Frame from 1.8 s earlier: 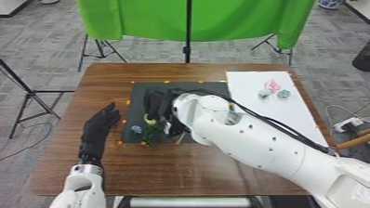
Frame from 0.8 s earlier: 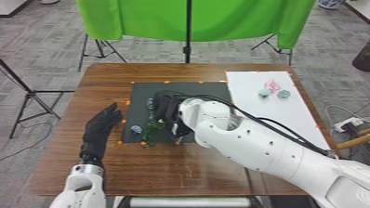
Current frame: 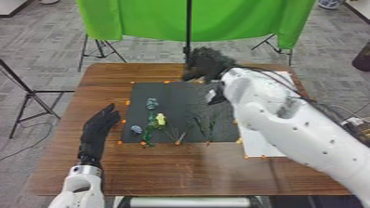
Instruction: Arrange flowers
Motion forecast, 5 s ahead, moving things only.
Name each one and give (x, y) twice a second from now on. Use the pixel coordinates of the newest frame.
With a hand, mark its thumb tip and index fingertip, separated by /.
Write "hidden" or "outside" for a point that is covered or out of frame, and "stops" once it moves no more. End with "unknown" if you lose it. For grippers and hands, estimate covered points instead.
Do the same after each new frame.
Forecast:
pale blue flower: hidden (264, 94) (243, 93) (222, 92) (201, 96) (184, 117) (181, 123) stops
right robot hand: (194, 77)/(184, 79) (269, 88)/(259, 86) (248, 90)/(239, 87) (226, 92)/(219, 89) (206, 97)/(200, 94) (188, 117)/(181, 114) (187, 120)/(177, 118) (205, 110)/(191, 107) (262, 84)/(245, 81) (281, 94)/(271, 94) (285, 98)/(278, 98)

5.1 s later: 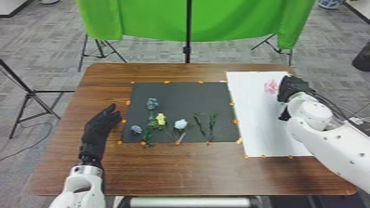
teal flower: hidden (217, 98) (211, 108) (205, 114) stops
pink lily: (272, 87) (272, 87) (272, 87) (272, 87) (272, 87) (272, 87) (270, 88) (260, 87) (239, 104) (226, 121) (223, 126)
left robot hand: (121, 117)/(114, 105) (122, 117)/(116, 105) (123, 117)/(117, 105) (123, 117)/(118, 104) (124, 117)/(118, 104) (124, 117)/(118, 104) (124, 117)/(118, 104) (118, 111)/(112, 99) (114, 108)/(108, 96) (115, 110)/(108, 98) (117, 111)/(109, 98)
right robot hand: (286, 99)/(279, 99) (239, 100)/(232, 97) (214, 111)/(208, 107) (210, 116)/(202, 110) (216, 102)/(204, 101) (260, 90)/(248, 91) (273, 92)/(264, 91) (266, 92)/(257, 90) (245, 106)/(237, 104) (230, 122)/(223, 119) (239, 118)/(226, 109)

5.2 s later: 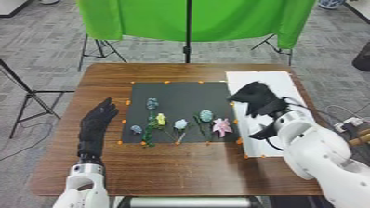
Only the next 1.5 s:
left robot hand: (118, 112)/(110, 98) (123, 114)/(112, 98) (126, 111)/(117, 97) (129, 110)/(123, 96)
right robot hand: (247, 113)/(229, 99) (274, 87)/(273, 71) (265, 103)/(280, 81) (257, 101)/(270, 80)

